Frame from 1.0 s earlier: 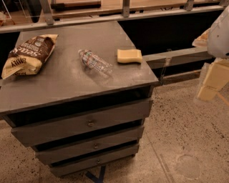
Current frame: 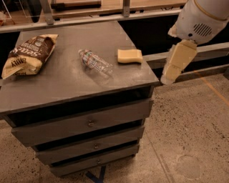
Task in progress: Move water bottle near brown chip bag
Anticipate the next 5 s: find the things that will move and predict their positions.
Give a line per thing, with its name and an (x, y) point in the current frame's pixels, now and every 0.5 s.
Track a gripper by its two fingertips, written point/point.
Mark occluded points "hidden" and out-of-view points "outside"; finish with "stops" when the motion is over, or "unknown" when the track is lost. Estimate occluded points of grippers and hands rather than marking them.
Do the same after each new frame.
robot gripper with yellow fingers: (165, 83)/(170, 33) (138, 79)/(149, 35) (111, 75)/(128, 37) (110, 73)/(128, 37) (104, 72)/(124, 37) (95, 72)/(117, 40) (89, 75)/(112, 46) (86, 77)/(109, 51) (82, 79)/(106, 53) (83, 79)/(104, 56) (89, 79)/(102, 64)

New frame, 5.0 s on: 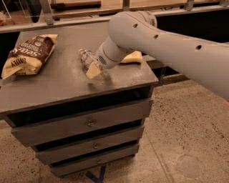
clear plastic water bottle: (93, 64) (87, 62) (82, 57) (78, 52) (71, 51) (64, 53) (60, 56) (60, 59) (59, 60) (59, 61) (57, 64)
robot gripper with yellow fingers: (89, 79)/(102, 64) (87, 75)/(99, 61) (82, 70)/(94, 56) (75, 63)/(88, 51) (68, 62)/(82, 51) (60, 64)/(76, 53) (56, 67)/(73, 57) (55, 70)/(73, 60) (55, 70)/(72, 61) (51, 71)/(74, 60) (42, 71)/(78, 60)

